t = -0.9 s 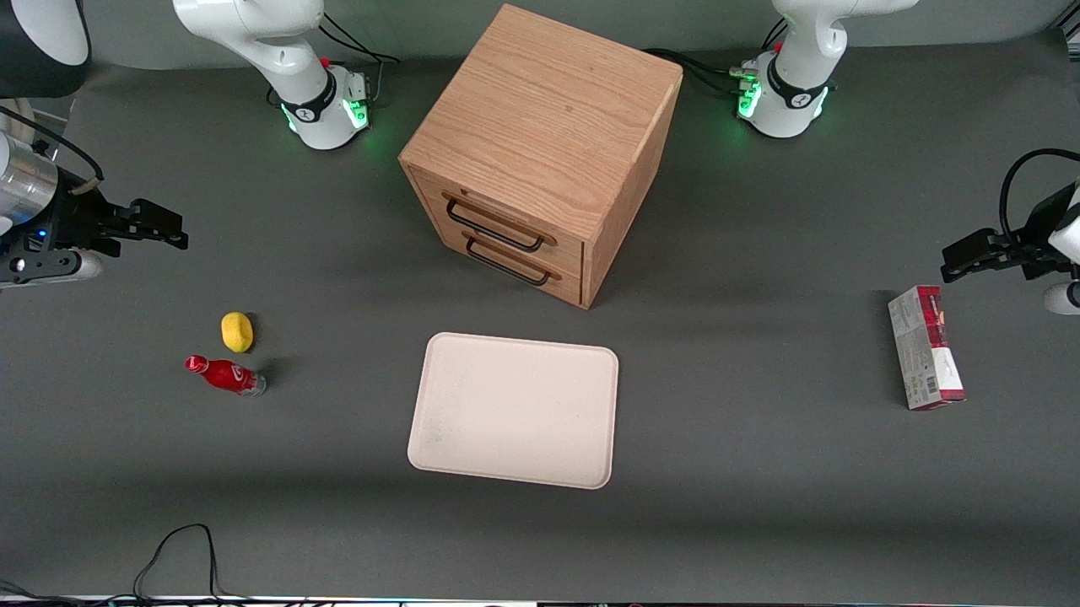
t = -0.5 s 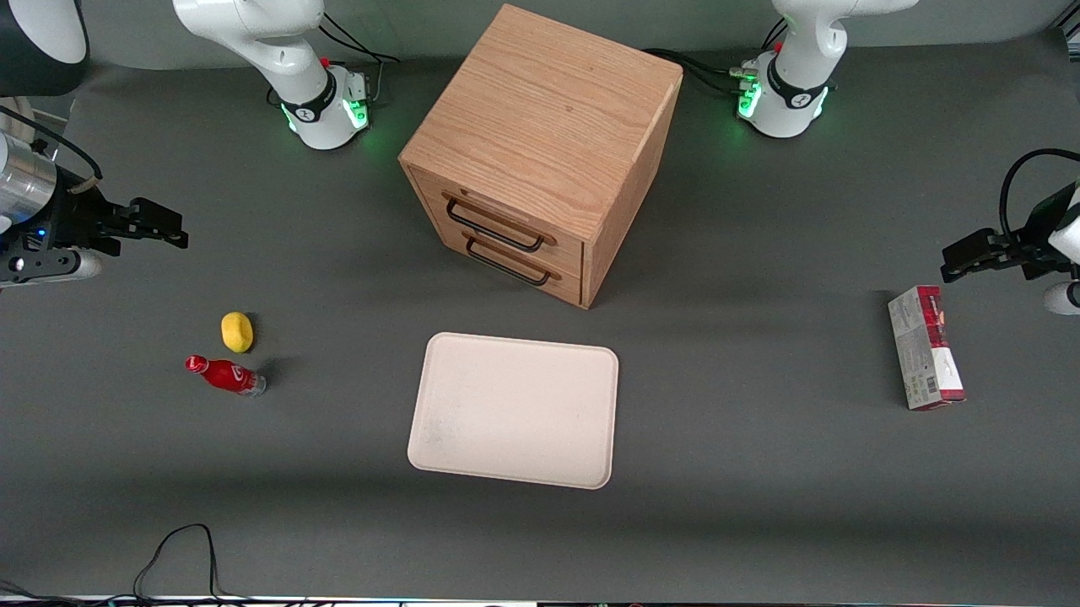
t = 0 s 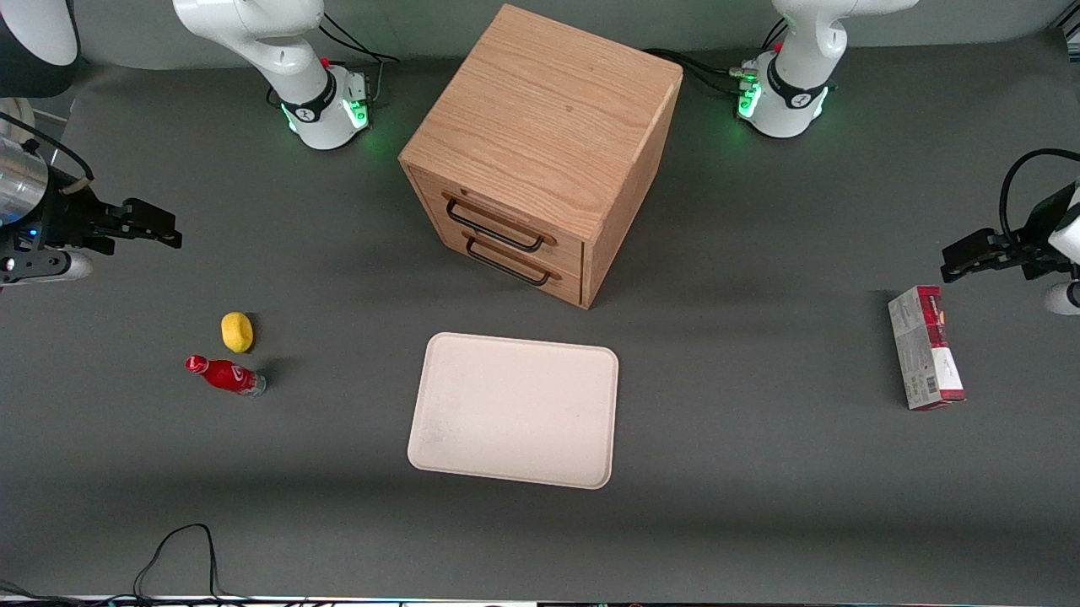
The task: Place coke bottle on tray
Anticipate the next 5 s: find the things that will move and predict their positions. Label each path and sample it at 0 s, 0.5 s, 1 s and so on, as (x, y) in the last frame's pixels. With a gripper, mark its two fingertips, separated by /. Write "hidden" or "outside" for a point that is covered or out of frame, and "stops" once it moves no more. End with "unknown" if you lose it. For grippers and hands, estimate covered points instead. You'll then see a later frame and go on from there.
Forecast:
red coke bottle: (228, 376) (228, 376) (228, 376) (228, 376) (228, 376) (228, 376) (228, 376) (228, 375) (209, 363) (156, 304) (158, 294)
gripper: (114, 248)/(176, 242) (33, 275)/(101, 270) (39, 304)/(107, 298) (113, 342)/(170, 335) (172, 362)/(222, 353) (174, 361)/(223, 352) (182, 364)/(221, 356) (195, 363)/(211, 360) (175, 353)/(192, 349) (95, 273)/(116, 269) (98, 259)/(119, 256)

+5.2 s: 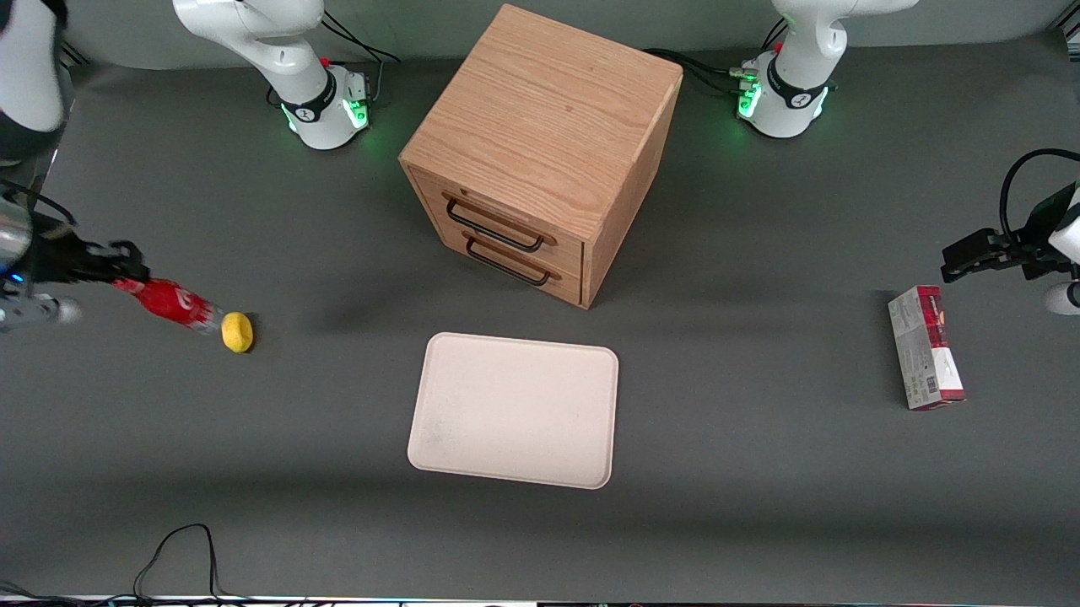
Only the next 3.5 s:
red coke bottle: (170, 302) (321, 381) (415, 424) (427, 428) stops
gripper: (124, 278)/(145, 275) (302, 366)/(320, 368) (395, 406)/(412, 410) (408, 408)/(425, 411) (404, 408)/(427, 413) (386, 406)/(437, 417) (342, 382)/(396, 388) (195, 291)/(254, 287)

